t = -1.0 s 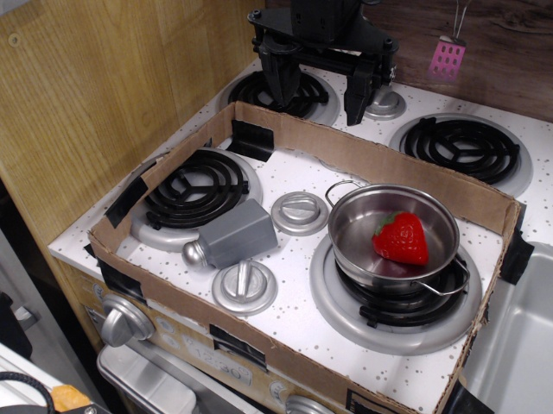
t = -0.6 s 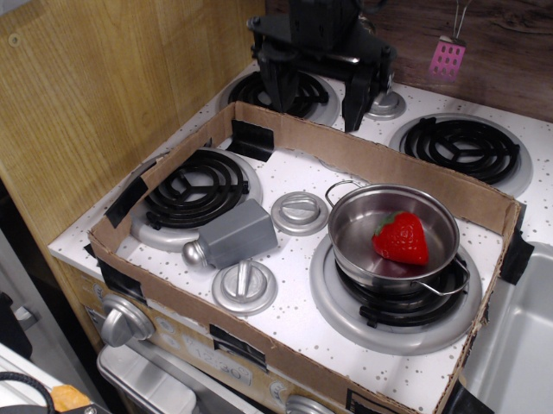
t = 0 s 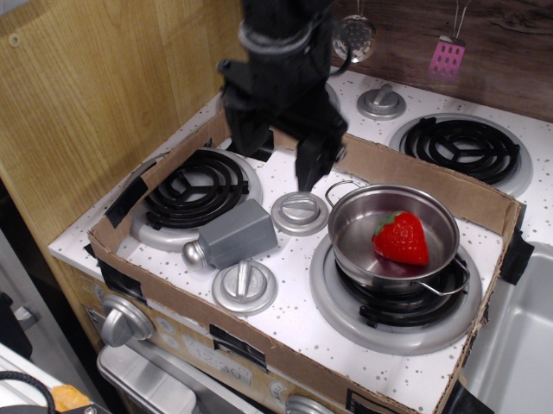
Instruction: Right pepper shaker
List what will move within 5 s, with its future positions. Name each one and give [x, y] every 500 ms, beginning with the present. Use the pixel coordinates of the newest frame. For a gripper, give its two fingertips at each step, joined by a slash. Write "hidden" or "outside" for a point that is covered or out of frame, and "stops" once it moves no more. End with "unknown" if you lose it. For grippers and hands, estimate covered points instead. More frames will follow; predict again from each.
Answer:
gray pepper shaker with silver cap: [233, 236] [234, 236] [238, 232] [243, 229] [244, 230] [226, 223] [195, 208] [176, 211] [162, 220] [173, 185] [186, 171]
black robot gripper: [245, 155]/[304, 191] [205, 182]/[245, 230] [207, 193]/[241, 237] [210, 205]/[237, 244] [219, 219]/[241, 251] [204, 214]/[226, 243] [173, 195]/[197, 225] [151, 192]/[176, 225] [135, 197]/[162, 231] [156, 169]/[177, 195] [175, 152]/[201, 191]

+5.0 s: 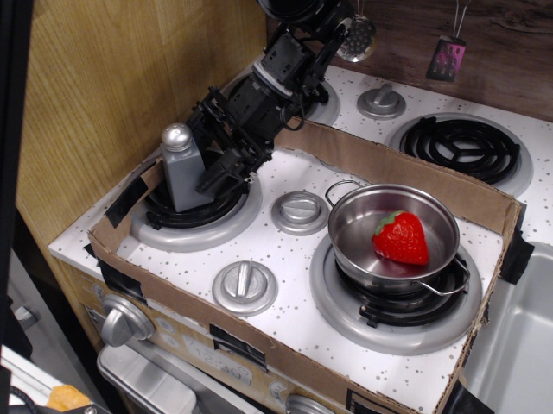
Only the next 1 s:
black robot gripper: [175, 152]/[201, 191] [181, 136]/[215, 183] [212, 95]/[245, 141]

